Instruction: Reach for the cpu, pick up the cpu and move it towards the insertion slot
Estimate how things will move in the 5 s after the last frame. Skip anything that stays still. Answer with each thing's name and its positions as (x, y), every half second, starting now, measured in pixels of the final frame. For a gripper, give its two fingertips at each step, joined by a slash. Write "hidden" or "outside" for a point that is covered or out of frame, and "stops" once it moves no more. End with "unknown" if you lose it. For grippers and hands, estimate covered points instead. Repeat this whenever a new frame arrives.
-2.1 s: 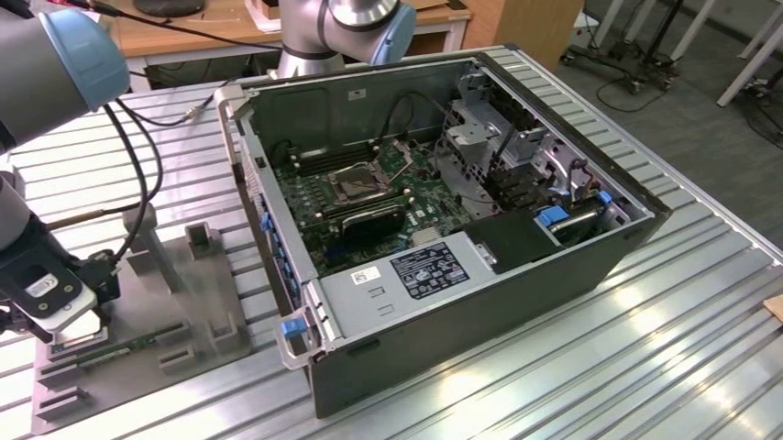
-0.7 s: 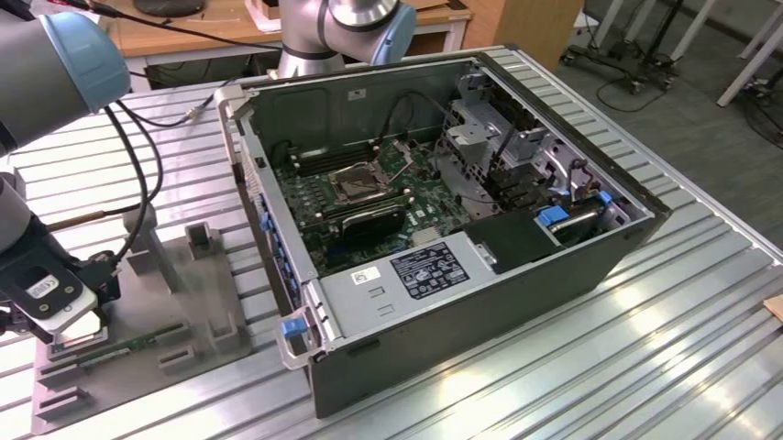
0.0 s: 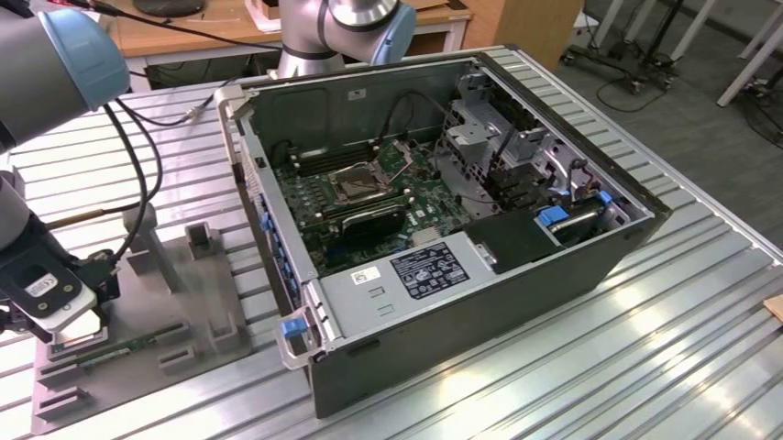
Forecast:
silver square CPU: (76, 328) (76, 328) (76, 328) (76, 328) (76, 327) (74, 324) (69, 320) (64, 314) (59, 309) stops
robot gripper: (49, 342)/(106, 323) (49, 342)/(106, 323) (49, 342)/(105, 323) (51, 340)/(103, 323) (51, 339)/(101, 322) (49, 338)/(99, 320) (44, 334)/(95, 315) (38, 329)/(91, 309) (33, 324)/(87, 304) stops

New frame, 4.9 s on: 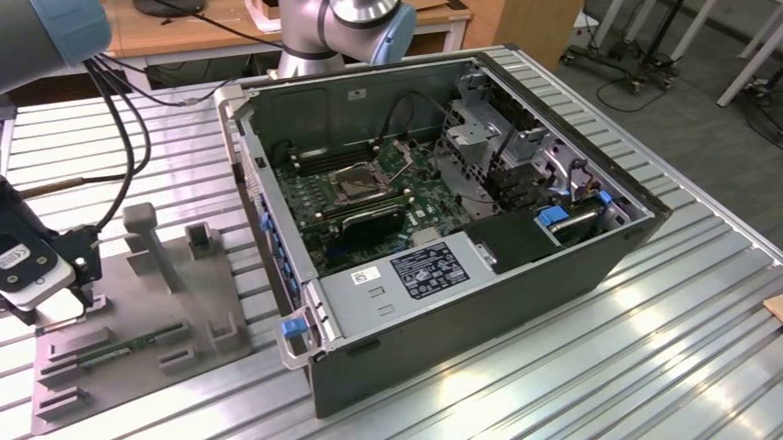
silver square CPU: (56, 307) (54, 305) (53, 303) (51, 301) (49, 299) (49, 299) (48, 299) (46, 297) (43, 295) stops
robot gripper: (31, 321)/(86, 302) (28, 320)/(84, 300) (26, 318)/(83, 299) (24, 316)/(81, 298) (22, 314)/(80, 296) (22, 314)/(80, 296) (21, 313)/(79, 295) (19, 311)/(76, 293) (16, 310)/(74, 291) stops

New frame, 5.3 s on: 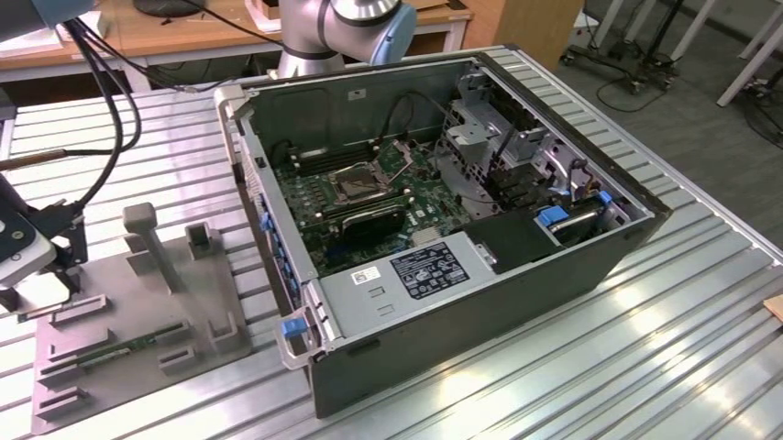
silver square CPU: (40, 292) (38, 290) (35, 287) (33, 285) (32, 284) (31, 284) stops
robot gripper: (12, 307)/(71, 288) (10, 304)/(70, 286) (8, 302)/(68, 283) (6, 301)/(66, 281) (6, 300)/(65, 281) (4, 299)/(64, 280) stops

